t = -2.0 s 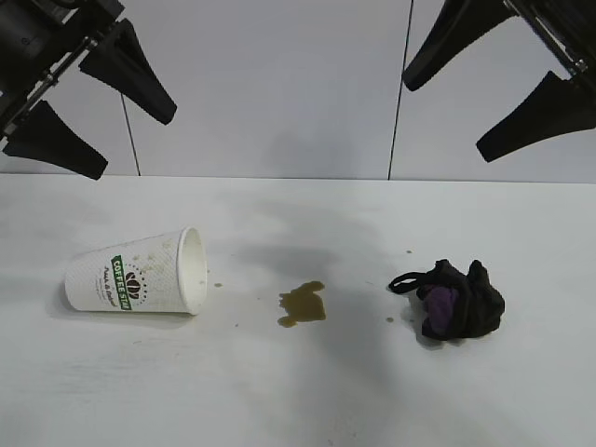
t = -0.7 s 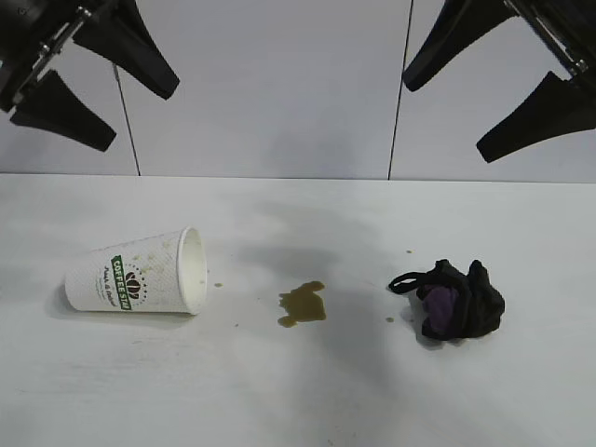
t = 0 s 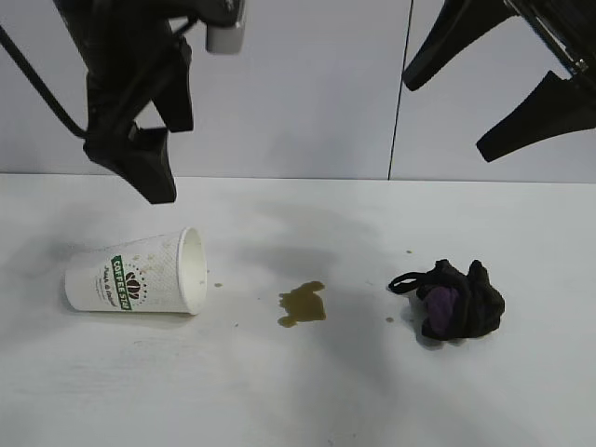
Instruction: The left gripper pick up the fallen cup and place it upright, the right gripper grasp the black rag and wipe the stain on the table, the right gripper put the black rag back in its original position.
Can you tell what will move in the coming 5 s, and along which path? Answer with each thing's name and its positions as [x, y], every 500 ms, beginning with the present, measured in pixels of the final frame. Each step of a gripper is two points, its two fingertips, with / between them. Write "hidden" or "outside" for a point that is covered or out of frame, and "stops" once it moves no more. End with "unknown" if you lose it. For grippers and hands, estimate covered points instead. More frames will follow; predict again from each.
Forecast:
white paper coffee cup: [139, 274] [139, 274] [139, 274] [141, 272] [143, 268] [149, 258] [155, 156] [153, 150] [138, 181] [122, 217] [116, 225]
robot's left gripper: [179, 150]/[160, 194] [167, 198]/[153, 242] [183, 237]/[163, 281] [184, 260]/[159, 304] [189, 260]/[166, 302] [192, 253]/[177, 289] [174, 119]/[194, 141] [163, 114]/[177, 127] [127, 140]/[142, 160] [124, 185]/[137, 209] [123, 192]/[136, 215]

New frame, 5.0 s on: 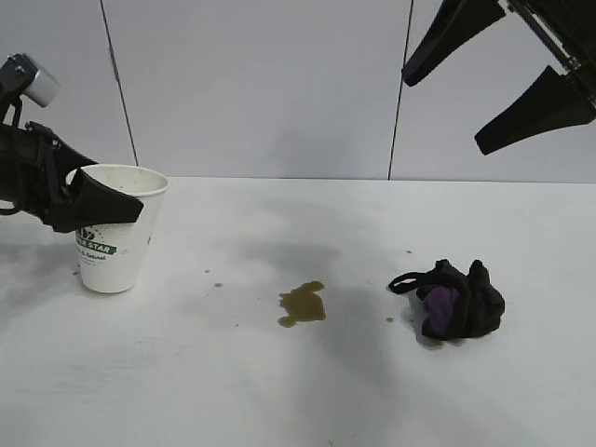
white paper coffee cup: [116, 225] [100, 234] [93, 236] stops
robot's left gripper: [123, 192]/[136, 215] [118, 196]/[135, 224] [100, 192]/[118, 222] [72, 227]/[85, 260] outside outside stops
robot's right gripper: [426, 98]/[471, 138] [427, 98]/[472, 138] [427, 98]/[472, 138] [427, 98]/[472, 138] [427, 99]/[472, 138] [429, 101]/[474, 140] [434, 108]/[480, 146] [438, 114]/[484, 150] [475, 152]/[523, 177] [498, 189]/[548, 202] [466, 270]/[514, 280]

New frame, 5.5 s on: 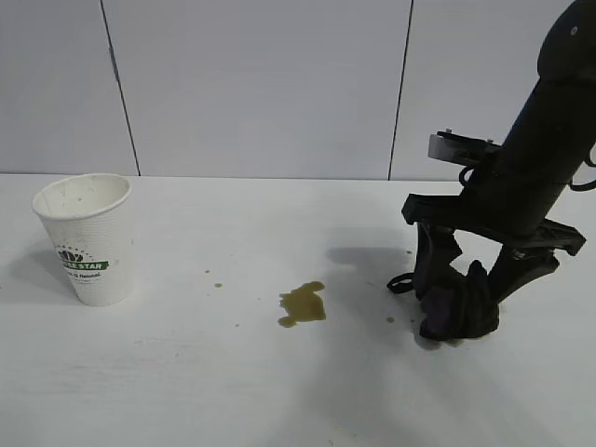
black and purple rag: [454, 302] [458, 301] [419, 262] [268, 254] [258, 298] [304, 311] [291, 298] [257, 290] [259, 287] [377, 279] [362, 309]
robot's right gripper: [437, 294]/[479, 299] [479, 303]/[483, 303] [446, 255]/[450, 255] [281, 230]/[284, 230] [268, 283]/[272, 283] [325, 301]/[328, 300] [369, 285]/[372, 284] [268, 278]/[271, 278] [279, 278]/[283, 278] [407, 273]/[410, 272] [385, 307]/[388, 306]

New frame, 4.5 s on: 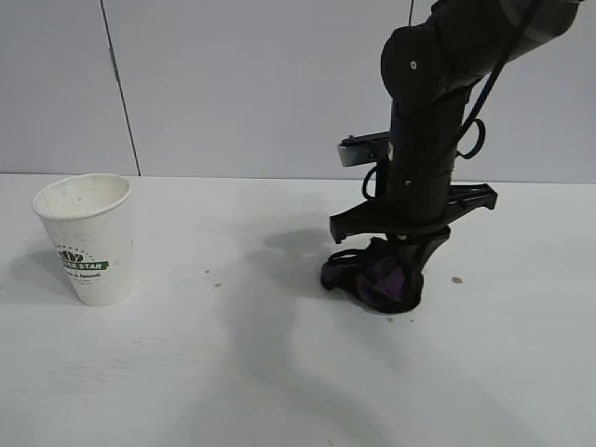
black and purple rag: [378, 277] [363, 308] [390, 289] [465, 262] [413, 257] [384, 255] [442, 262] [306, 284] [294, 289] [305, 291] [305, 291]
robot's right gripper: [402, 273]/[405, 272] [389, 306]/[392, 306] [405, 284]/[408, 283] [493, 252]/[496, 251] [401, 265]/[404, 266] [408, 257]/[410, 257] [486, 258]/[488, 258] [321, 277]/[324, 277] [304, 282]/[328, 279] [327, 252]/[372, 250] [567, 129]/outside

